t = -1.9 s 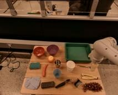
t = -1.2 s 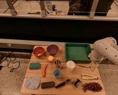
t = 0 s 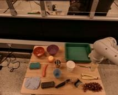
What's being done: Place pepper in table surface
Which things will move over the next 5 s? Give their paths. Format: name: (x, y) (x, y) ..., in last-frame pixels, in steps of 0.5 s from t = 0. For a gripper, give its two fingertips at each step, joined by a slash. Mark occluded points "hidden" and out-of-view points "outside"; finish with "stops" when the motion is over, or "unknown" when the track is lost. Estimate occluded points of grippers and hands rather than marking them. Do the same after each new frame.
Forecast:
robot's right gripper: (91, 70)/(88, 57) (91, 70)/(88, 57) (91, 70)/(88, 57) (91, 70)/(88, 57) (91, 70)/(88, 57) (91, 70)/(88, 57) (91, 70)/(88, 57) (91, 70)/(88, 57) (91, 70)/(88, 57) (91, 71)/(87, 57) (85, 73)/(80, 59)

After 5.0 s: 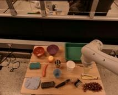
robot's right gripper: (85, 73)/(80, 59) (78, 75)/(72, 61) (68, 79)/(61, 65) (62, 80)/(54, 67) (62, 80)/(54, 67) (57, 80)/(48, 68) (49, 78)/(39, 67) (48, 75)/(37, 66) (46, 75)/(33, 70) (45, 75)/(32, 70) (45, 75)/(32, 70)

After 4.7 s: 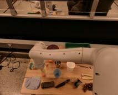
robot's right gripper: (45, 75)/(32, 70) (44, 75)/(31, 70) (43, 74)/(30, 70) (45, 73)/(32, 70) (47, 74)/(34, 71) (46, 74)/(34, 71) (47, 74)/(35, 71) (48, 73)/(36, 71) (49, 74)/(37, 73) (49, 75)/(36, 73) (47, 75)/(38, 74)

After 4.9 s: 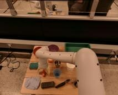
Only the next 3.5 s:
long orange pepper: (44, 70) (44, 70) (44, 70) (43, 69) (42, 68) (41, 68) (42, 69) (44, 69)
robot's right gripper: (47, 75)/(38, 74) (45, 75)/(40, 75) (43, 74)/(42, 74) (41, 74)/(41, 73) (40, 72)/(39, 72) (39, 72)/(38, 72) (40, 73)/(39, 73) (42, 73)/(41, 73)

